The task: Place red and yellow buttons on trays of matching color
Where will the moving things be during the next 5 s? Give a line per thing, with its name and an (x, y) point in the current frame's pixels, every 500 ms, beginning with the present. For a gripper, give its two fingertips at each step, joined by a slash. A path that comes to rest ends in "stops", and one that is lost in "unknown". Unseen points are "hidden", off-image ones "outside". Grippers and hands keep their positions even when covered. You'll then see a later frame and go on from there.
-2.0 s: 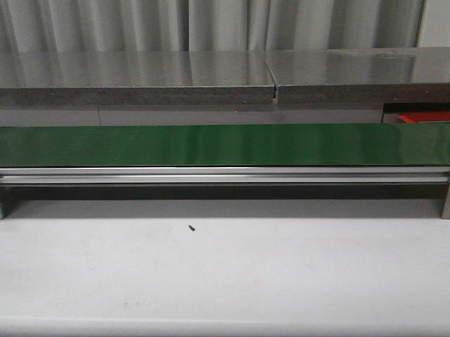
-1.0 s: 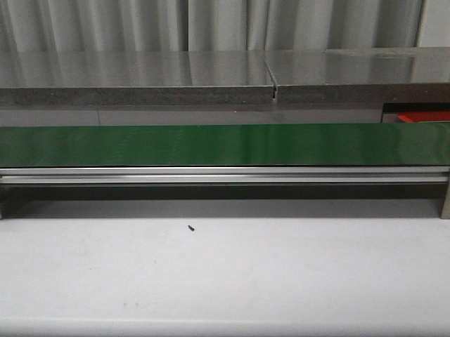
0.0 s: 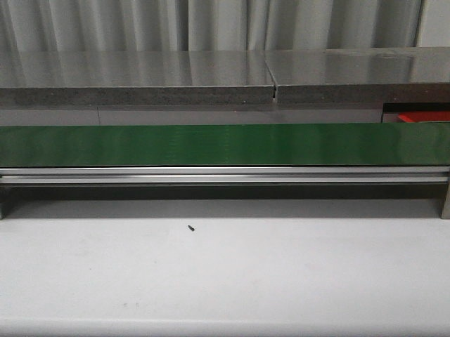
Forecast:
yellow push button: hidden hidden hidden hidden hidden hidden hidden hidden (2, 123) (19, 120) (45, 121)

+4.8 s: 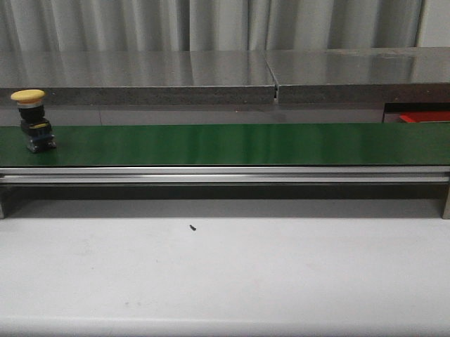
yellow push button: (34, 121) (60, 120) (85, 120) (111, 119) (139, 119) (165, 119) (192, 119) (220, 119) (247, 119) (274, 118) (301, 118)
red push button: hidden hidden hidden hidden hidden hidden hidden (6, 122) (25, 122) (50, 122) (76, 122)

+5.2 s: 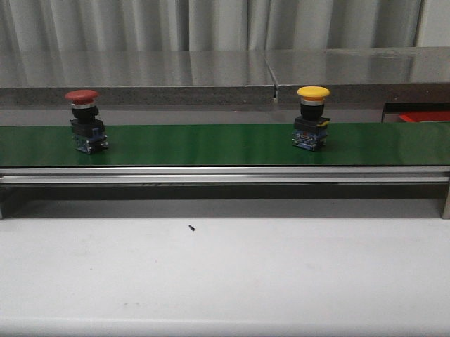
yellow push button: (311, 118) (338, 117) (367, 117) (395, 117) hidden hidden hidden hidden hidden hidden hidden
red push button: (86, 121) (112, 121) (140, 121) (166, 121) (191, 120) (217, 120) (244, 120) (269, 119) (295, 119) (325, 119) (353, 119)
robot's right gripper: outside outside outside (407, 94)/outside (405, 114)/(429, 115) outside outside outside outside (436, 93)/outside (376, 112)/(406, 102)

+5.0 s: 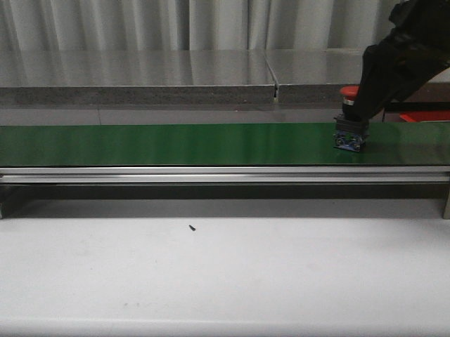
red push button: (353, 119) (371, 117) hidden hidden hidden hidden hidden hidden hidden hidden hidden
robot's right gripper: (376, 112)/(406, 102) (368, 122)/(384, 117) (438, 50)/outside outside outside outside outside outside outside outside outside

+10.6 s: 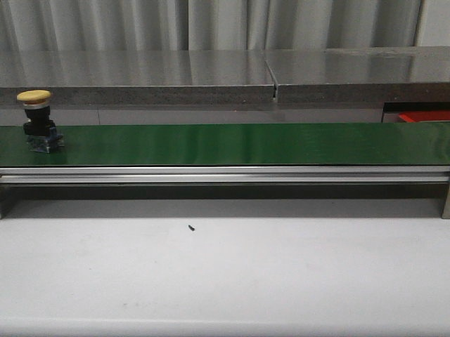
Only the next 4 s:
yellow push button: (40, 121) (66, 121) (93, 121) (122, 121) (149, 120) (176, 120) (202, 120) (228, 120) (256, 120)
red push button: hidden hidden hidden hidden hidden hidden hidden (23, 119) (49, 118)

